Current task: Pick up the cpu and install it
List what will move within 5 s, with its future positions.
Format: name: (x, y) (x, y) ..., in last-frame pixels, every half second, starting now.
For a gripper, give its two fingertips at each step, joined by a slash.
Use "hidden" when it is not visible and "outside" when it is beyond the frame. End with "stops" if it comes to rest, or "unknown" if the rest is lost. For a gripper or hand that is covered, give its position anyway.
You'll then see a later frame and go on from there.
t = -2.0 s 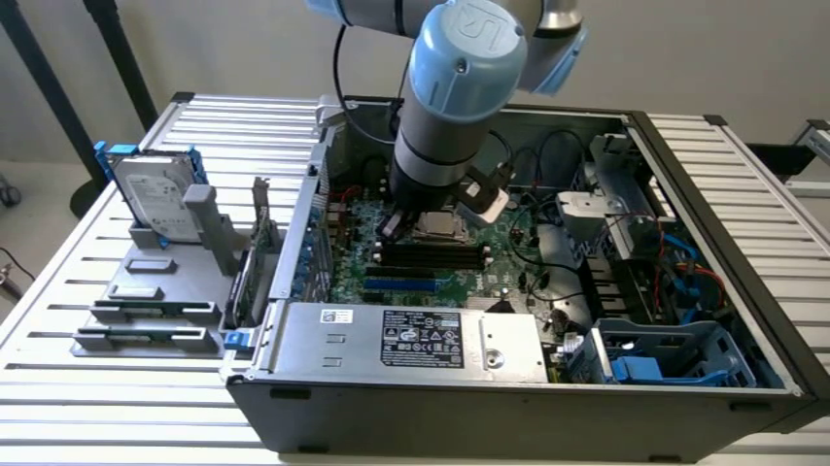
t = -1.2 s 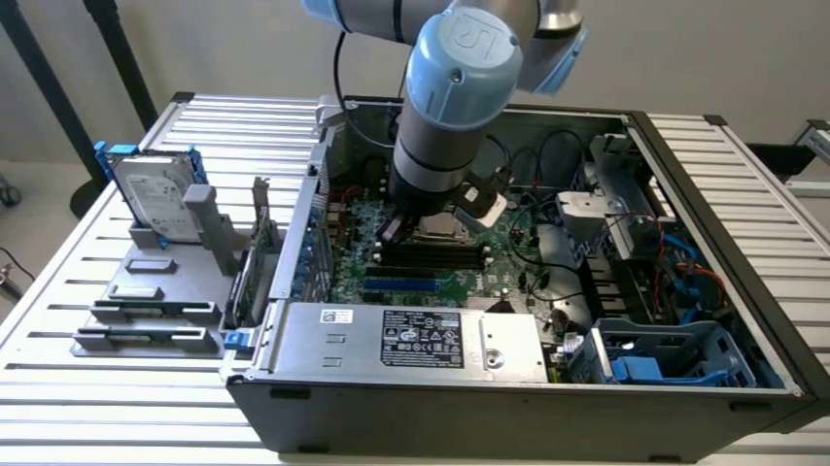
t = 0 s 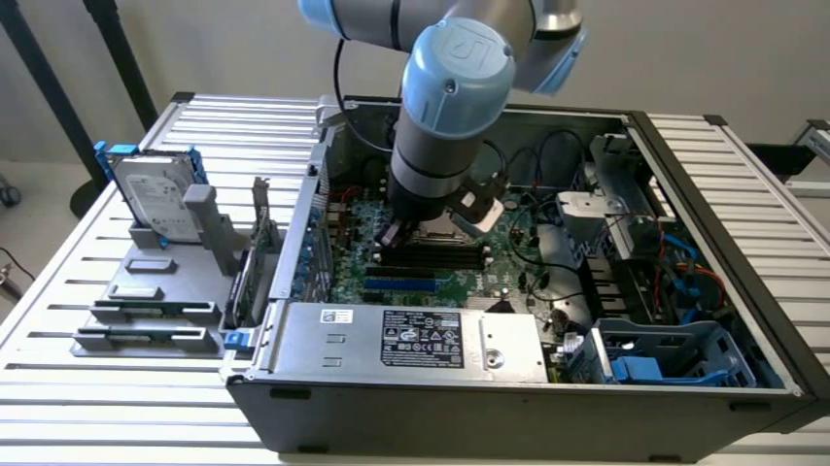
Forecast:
gripper: (407, 238)/(407, 238) (407, 239)/(407, 239) (407, 239)/(408, 239) (407, 239)/(408, 239) (407, 239)/(408, 239) (407, 240)/(408, 240) (407, 241)/(408, 240) (408, 238)/(408, 237) (407, 235)/(408, 235) (406, 230)/(406, 229) (404, 221)/(404, 221)

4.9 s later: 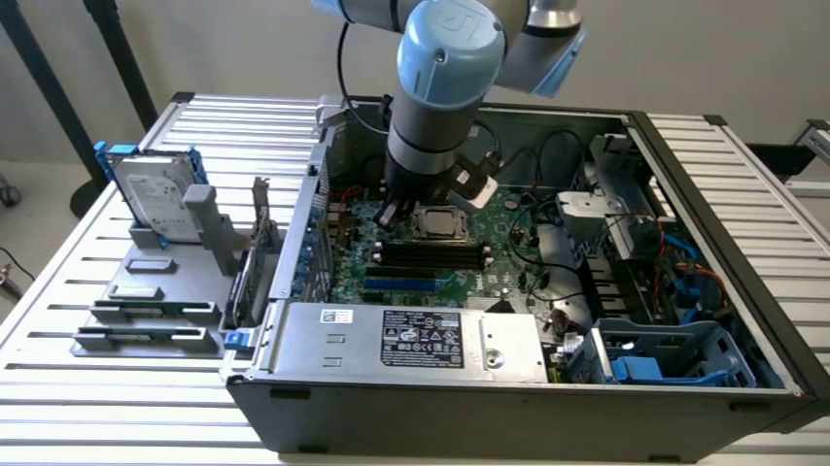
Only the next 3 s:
gripper: (404, 223)/(404, 223) (403, 216)/(403, 215) (402, 212)/(402, 211) (401, 210)/(401, 210) (400, 208)/(400, 207) (399, 204)/(400, 204) (399, 201)/(399, 200)

